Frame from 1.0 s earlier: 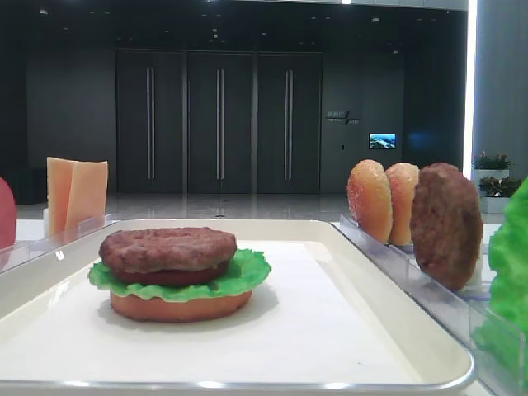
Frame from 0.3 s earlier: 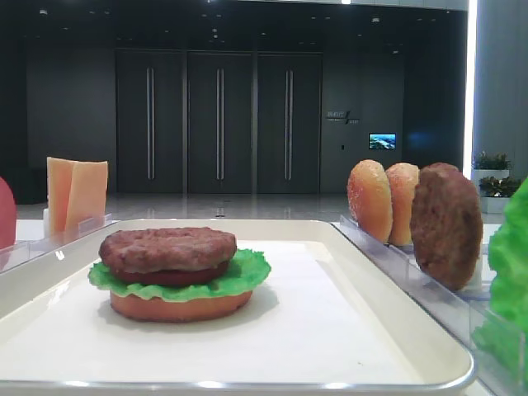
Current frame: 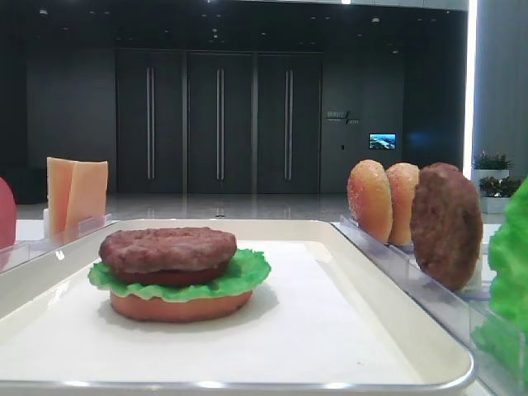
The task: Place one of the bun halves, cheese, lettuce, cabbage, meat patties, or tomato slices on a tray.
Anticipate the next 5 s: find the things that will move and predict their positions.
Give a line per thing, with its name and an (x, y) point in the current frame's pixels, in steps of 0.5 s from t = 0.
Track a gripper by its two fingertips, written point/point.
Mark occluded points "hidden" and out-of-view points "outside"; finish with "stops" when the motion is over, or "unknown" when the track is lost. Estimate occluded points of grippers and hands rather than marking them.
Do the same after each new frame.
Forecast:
orange cheese slice: (87, 200) (87, 200) (87, 200) (87, 200) (87, 200) (87, 200) (100, 178) (115, 154) (129, 131) (136, 102) (146, 109)
robot's left gripper: outside outside outside (10, 105)/(49, 105) (56, 112)/(97, 109) (78, 154)/(118, 149) (93, 169)/(132, 163) (87, 198)/(113, 195) (131, 126)/(133, 125) (134, 95)/(137, 94) (162, 105)/(165, 102)

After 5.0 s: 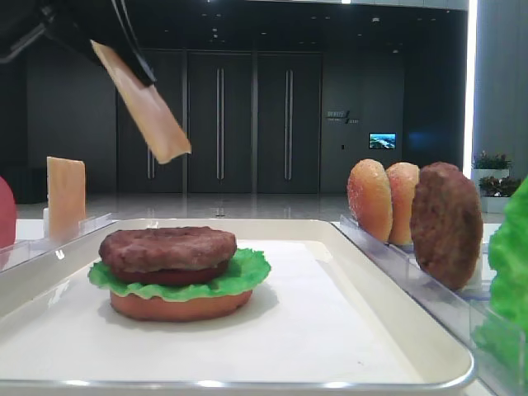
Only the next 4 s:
orange cheese slice: (144, 105) (165, 159) (162, 174) (159, 193) (137, 219) (135, 232) stops
robot's left gripper: (156, 102)/(158, 99) (167, 149)/(170, 146) (171, 177)/(174, 174) (163, 192)/(172, 183) (106, 240)/(161, 196) (83, 200)/(140, 170) (17, 67)/(67, 69) outside outside

